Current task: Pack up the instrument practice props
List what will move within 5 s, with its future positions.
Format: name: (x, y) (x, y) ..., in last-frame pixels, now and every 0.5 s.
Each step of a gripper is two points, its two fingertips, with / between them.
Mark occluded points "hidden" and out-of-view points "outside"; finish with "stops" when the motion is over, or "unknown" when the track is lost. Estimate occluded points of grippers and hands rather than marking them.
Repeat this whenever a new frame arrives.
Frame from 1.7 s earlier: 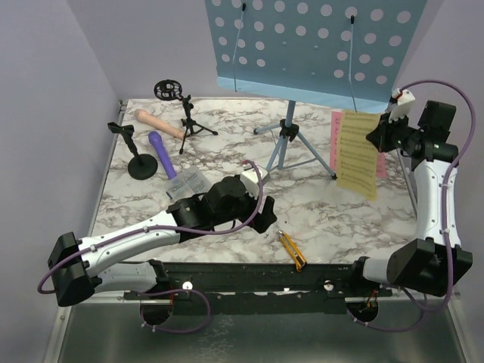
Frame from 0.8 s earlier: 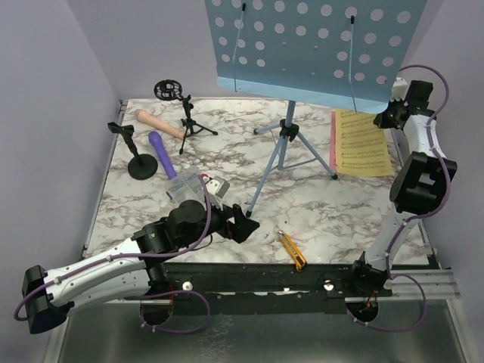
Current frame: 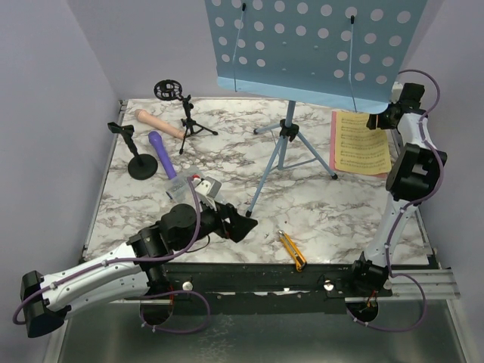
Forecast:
yellow sheet of music: (362, 143) (350, 144) (341, 145) (341, 145) (341, 145) (341, 145) (341, 145) (341, 145) (341, 144) (341, 141) (342, 139)
robot's left gripper: (238, 210)/(257, 221) (243, 202)/(262, 218) (246, 198)/(265, 214) (245, 188)/(264, 203) (253, 172)/(270, 183) (255, 164)/(272, 172) (258, 163)/(273, 169) (260, 167)/(272, 168) stops
robot's right gripper: (367, 126)/(382, 125) (358, 131)/(376, 131) (354, 131)/(373, 130) (335, 149)/(345, 142) (317, 145)/(321, 144) (293, 142)/(300, 146) (288, 140)/(294, 140) (287, 138)/(290, 137) (291, 137)/(292, 136) (293, 134)/(294, 132) (297, 130)/(299, 128)

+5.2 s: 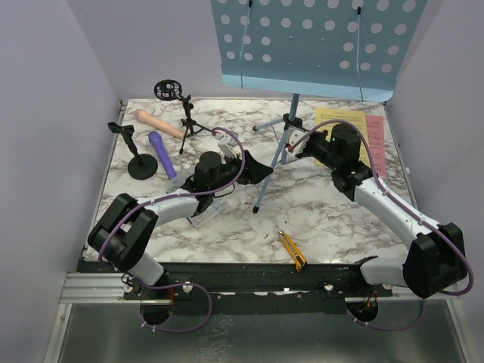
robot's left gripper: (260, 167)/(272, 169) (256, 171)/(268, 173) (250, 177)/(265, 179) (241, 180)/(255, 179) (237, 182)/(250, 180) (237, 182)/(249, 178) stops
robot's right gripper: (297, 130)/(298, 128) (297, 149)/(307, 131) (308, 166)/(324, 154) (303, 150)/(306, 158) (303, 131)/(302, 145) (298, 124)/(297, 135) (298, 125)/(298, 133) (297, 128)/(297, 133) (298, 127)/(299, 130) (298, 122)/(300, 128) (296, 123)/(299, 130)

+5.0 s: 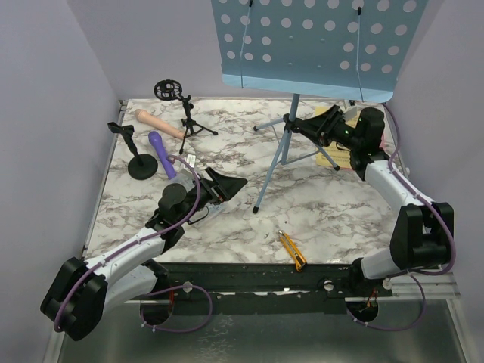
robot's right gripper: (296, 123)/(299, 130) (295, 127)/(296, 132) (296, 130)/(296, 130) (290, 130)/(292, 129) (291, 131)/(292, 128) (292, 139)/(294, 127) (297, 147)/(306, 127) (301, 171)/(307, 160) (294, 144)/(294, 150) (292, 128)/(294, 138) (292, 132)/(293, 142)

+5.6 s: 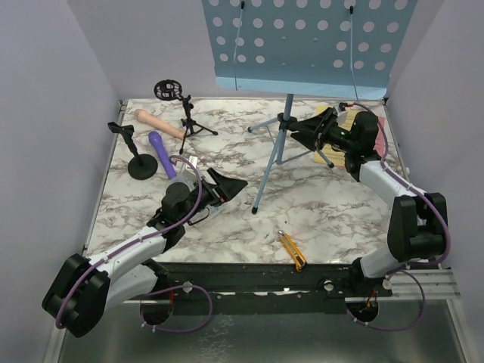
light blue music stand: (302, 73) (301, 72) (299, 71) (299, 72) (299, 72) (299, 72) (299, 73) (297, 75) (298, 76) (305, 76) (303, 82)
robot's left gripper: (234, 186)/(246, 181) (234, 186)/(246, 181) (234, 186)/(247, 182) (240, 172)/(256, 176) (251, 163)/(267, 170) (261, 157)/(277, 165) (269, 157)/(282, 163) (276, 158)/(278, 159) (276, 161)/(278, 162) (275, 156)/(277, 158) (276, 160)/(278, 161)
robot's right gripper: (292, 124)/(292, 134) (291, 127)/(291, 129) (286, 123)/(291, 124) (295, 142)/(306, 130) (298, 154)/(308, 136) (299, 153)/(310, 134) (297, 148)/(305, 135) (301, 139)/(301, 138) (301, 143)/(301, 142) (300, 145)/(301, 144) (297, 148)/(298, 147)

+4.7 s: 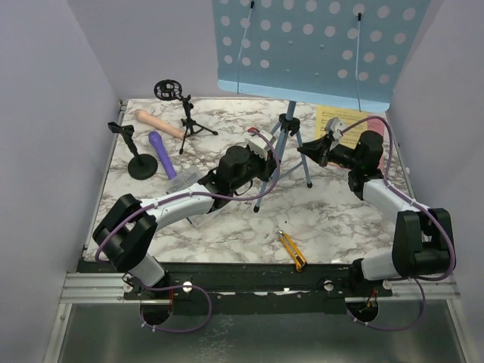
light blue music stand: (308, 76) (297, 84) (282, 84) (281, 89) (285, 89) (290, 87) (294, 85) (293, 88) stops
robot's left gripper: (277, 157)/(279, 159) (277, 159)/(279, 161) (277, 157)/(280, 158) (278, 158)/(280, 159) (281, 155)/(283, 156) (285, 153)/(287, 154) (286, 152)/(288, 153) (282, 134)/(292, 141) (265, 135)/(286, 149) (259, 126)/(279, 138) (262, 119)/(281, 130)

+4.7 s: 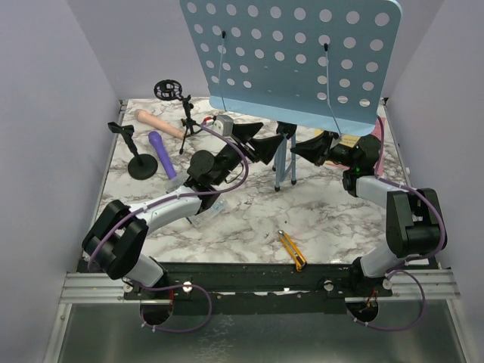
light blue music stand: (291, 88) (290, 88) (289, 88) (289, 88) (284, 85) (289, 82) (283, 83) (274, 92) (269, 103) (273, 104) (284, 98)
robot's left gripper: (263, 124)/(282, 135) (262, 114)/(282, 124) (270, 108)/(292, 119) (277, 105)/(292, 113) (287, 106)/(289, 107) (287, 103)/(290, 105) (281, 108)/(284, 110) (267, 129)/(270, 131) (255, 146)/(258, 148) (261, 147)/(264, 148) (270, 139)/(273, 140)
robot's right gripper: (291, 148)/(291, 147) (291, 148)/(291, 147) (291, 148)/(291, 147) (291, 148)/(291, 147) (291, 147)/(292, 145) (288, 162)/(293, 144) (296, 168)/(299, 145) (300, 171)/(302, 147) (304, 169)/(308, 146) (305, 169)/(309, 146) (314, 166)/(321, 144)

